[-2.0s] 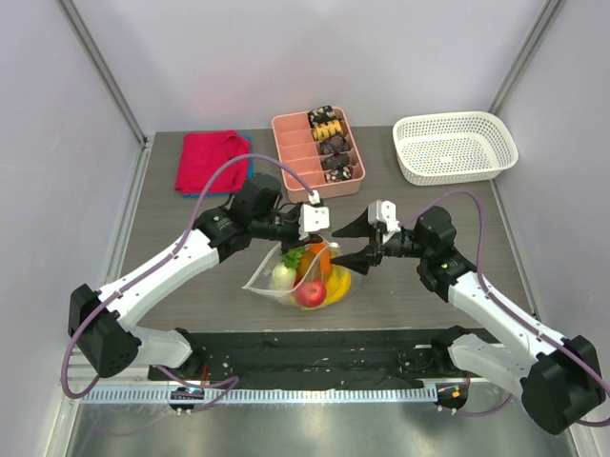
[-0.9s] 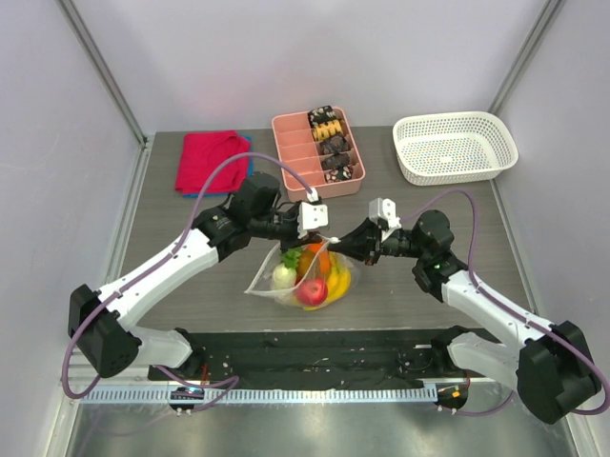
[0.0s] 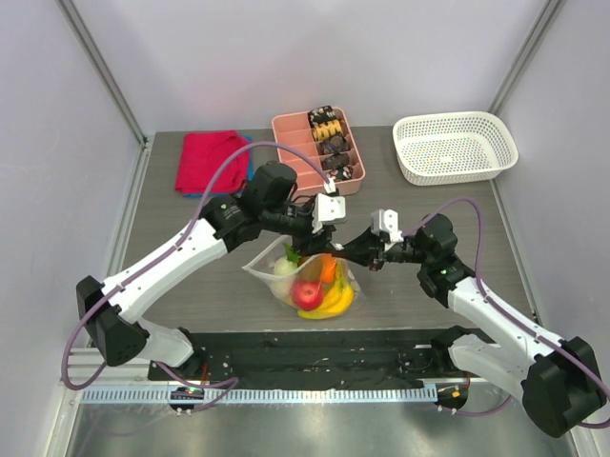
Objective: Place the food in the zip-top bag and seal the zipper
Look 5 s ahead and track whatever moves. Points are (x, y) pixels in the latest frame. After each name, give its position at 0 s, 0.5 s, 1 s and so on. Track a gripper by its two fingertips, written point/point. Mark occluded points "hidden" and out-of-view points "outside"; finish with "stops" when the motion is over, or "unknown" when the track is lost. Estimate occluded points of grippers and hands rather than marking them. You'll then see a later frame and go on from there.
clear zip-top bag of toy food: (307, 277) (307, 278) (307, 278) (304, 278) (301, 276) (296, 276) (276, 286) (274, 287) (283, 282) (289, 278) (292, 275)
left gripper: (333, 247)/(324, 251) (334, 248)/(326, 251) (337, 248)/(333, 251) (318, 250)/(315, 253) (295, 251)/(292, 254) (277, 254)/(274, 258) (259, 264)/(256, 268) (263, 263)/(260, 266) (277, 255)/(274, 259) stops
right gripper: (336, 249)/(334, 253) (336, 250)/(334, 254) (337, 250)/(335, 254) (338, 250)/(336, 254) (342, 249)/(340, 253) (345, 249)/(343, 253) (350, 235)/(346, 260) (327, 232)/(326, 266) (296, 247)/(297, 260) (299, 251)/(299, 256) (303, 251)/(303, 256)

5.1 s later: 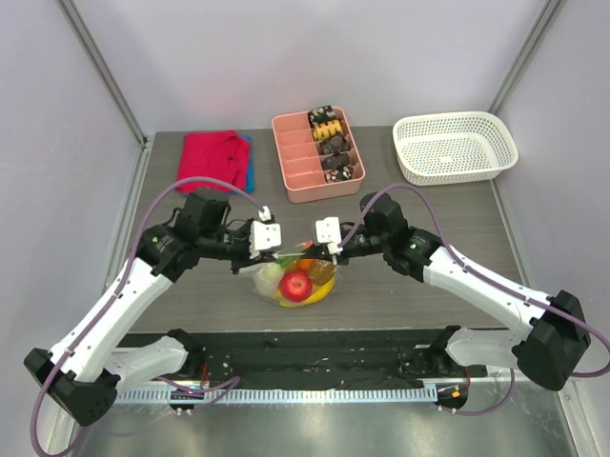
clear zip-top bag of toy food: (293, 275) (315, 278) (315, 281) (316, 283) (313, 284) (315, 285) (315, 286) (313, 286) (313, 284) (319, 279) (323, 278)
left gripper: (274, 256)/(272, 260) (257, 257)/(254, 263) (268, 251)/(268, 260) (284, 253)/(284, 262) (288, 258)/(286, 263) (292, 261)/(289, 264) (293, 261)/(290, 264) (292, 260)/(289, 263) (289, 257)/(288, 263) (280, 251)/(287, 263) (280, 246)/(289, 263)
right gripper: (303, 251)/(303, 256) (325, 249)/(325, 253) (326, 253)/(326, 256) (326, 253)/(326, 259) (319, 243)/(321, 267) (305, 242)/(306, 264) (299, 248)/(300, 261) (313, 251)/(313, 259) (332, 248)/(332, 258) (335, 250)/(335, 256) (337, 250)/(337, 255)

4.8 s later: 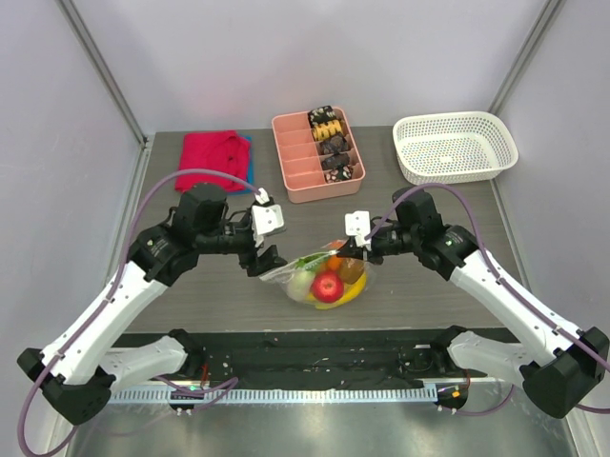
clear zip-top bag of toy food: (322, 276) (324, 279) (325, 281) (325, 281) (332, 283) (326, 287) (323, 289) (324, 291) (319, 289) (321, 289) (326, 287)
left gripper: (275, 248)/(286, 263) (286, 243)/(293, 263) (296, 246)/(299, 271) (308, 251)/(305, 276) (328, 246)/(320, 270) (310, 239)/(313, 261) (315, 249)/(323, 267) (331, 257)/(335, 266) (319, 266)/(319, 270) (281, 280)/(280, 284) (290, 270)/(292, 280)

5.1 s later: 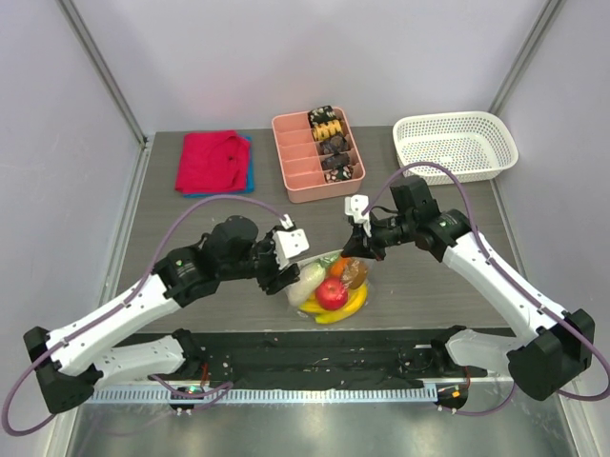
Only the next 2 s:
clear zip-top bag of toy food: (328, 286) (329, 276) (313, 240) (318, 258) (309, 254)
left gripper: (295, 266)/(298, 278) (306, 250)/(305, 255) (297, 229)/(296, 234) (288, 264)/(295, 286) (268, 236)/(275, 267)
right gripper: (341, 251)/(342, 255) (337, 243)/(338, 247) (329, 217)/(330, 221) (342, 281)/(344, 286) (339, 276)/(340, 298)

